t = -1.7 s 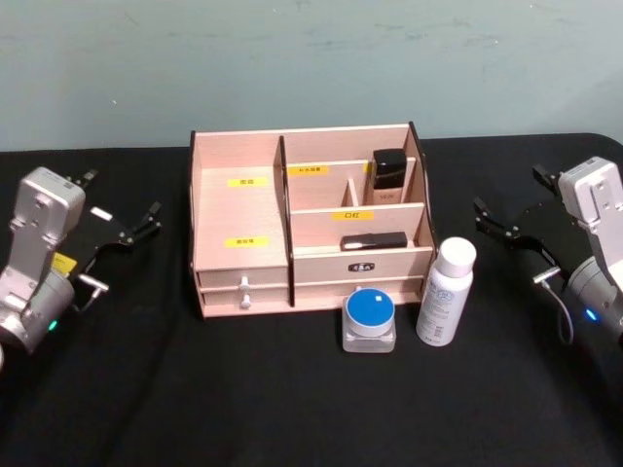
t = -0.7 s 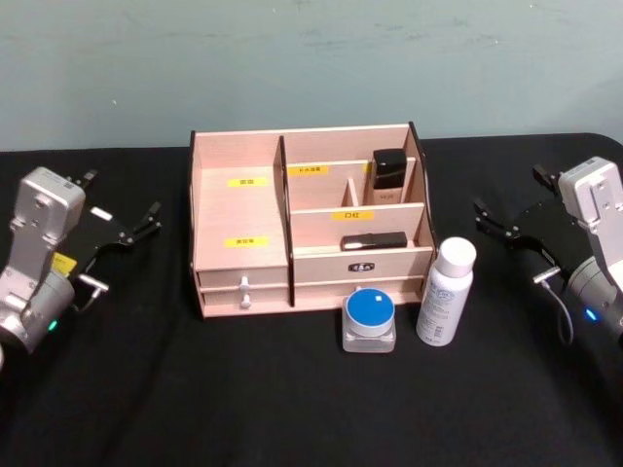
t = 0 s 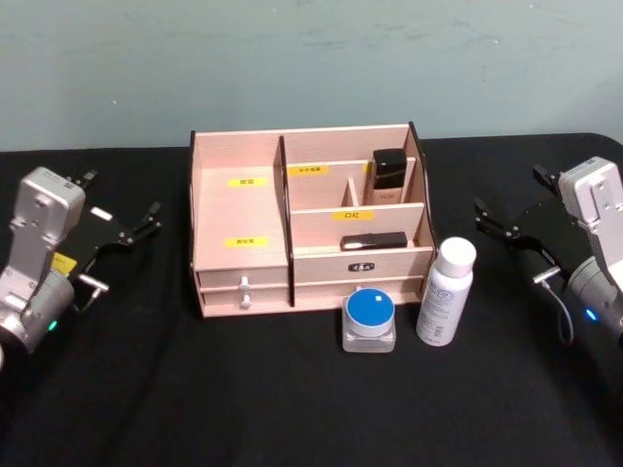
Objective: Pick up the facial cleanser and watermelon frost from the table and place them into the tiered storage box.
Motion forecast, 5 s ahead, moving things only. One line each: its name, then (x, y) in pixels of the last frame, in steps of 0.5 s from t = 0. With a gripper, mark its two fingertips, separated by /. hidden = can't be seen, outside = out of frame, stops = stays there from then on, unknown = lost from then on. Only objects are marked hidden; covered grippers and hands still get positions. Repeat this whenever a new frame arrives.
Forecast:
white bottle: (445, 294) (445, 294) (445, 294) (445, 294) (445, 294) (445, 294) (445, 294) (446, 291) (435, 274) (415, 247) (395, 220)
robot's right gripper: (481, 203)/(537, 172) (492, 189)/(552, 157) (475, 207)/(536, 166) (448, 271)/(499, 233) (439, 291)/(486, 257) (425, 291)/(471, 258) (418, 288)/(462, 255) (422, 284)/(458, 257) (427, 280)/(454, 260) (425, 265)/(452, 245) (392, 221)/(419, 197)

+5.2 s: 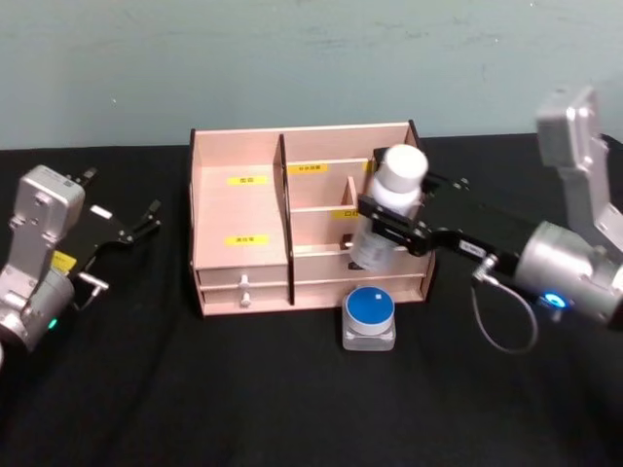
white bottle: (387, 209) (349, 171) (337, 150) (333, 148) (330, 150) (327, 154) (326, 166) (326, 171) (326, 175) stops
robot's right gripper: (365, 203)/(392, 176) (321, 162)/(348, 136) (316, 133)/(344, 111) (309, 135)/(336, 115) (308, 137)/(334, 117) (305, 148)/(331, 127) (305, 161)/(329, 141) (304, 165)/(328, 145) (298, 171)/(338, 137) (308, 156)/(351, 123) (327, 221)/(376, 188)

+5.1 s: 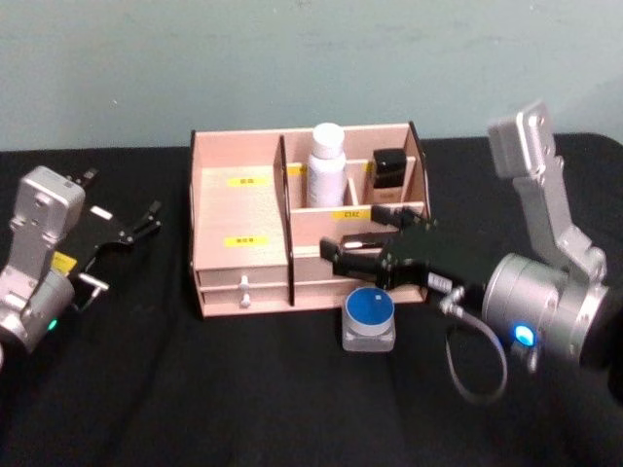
clear jar with blue lid: (369, 320) (369, 320) (369, 320) (369, 320) (369, 320) (369, 320) (369, 320) (367, 321) (367, 321) (348, 296) (298, 263)
robot's right gripper: (326, 246)/(375, 212) (358, 326)/(411, 291) (378, 358)/(430, 326) (365, 346)/(414, 313) (348, 335)/(396, 301) (349, 333)/(397, 300) (349, 329)/(398, 297) (355, 324)/(391, 300) (355, 324)/(390, 301) (343, 306)/(377, 280) (281, 263)/(315, 232)

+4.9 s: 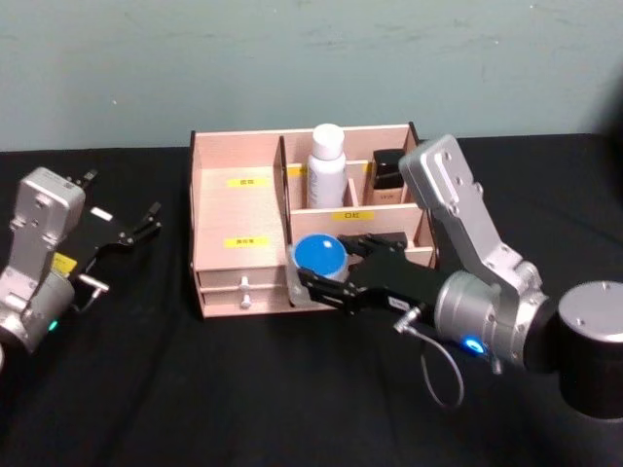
clear jar with blue lid: (317, 270) (265, 246) (250, 225) (245, 210) (246, 215) (246, 217) stops
robot's right gripper: (305, 273)/(340, 243) (244, 251)/(278, 219) (235, 228)/(269, 198) (234, 214)/(268, 186) (234, 219)/(268, 191) (234, 222)/(269, 194) (232, 208)/(280, 168) (277, 154)/(334, 113) (414, 124)/(480, 96) (493, 136)/(561, 120) (495, 169)/(558, 157)

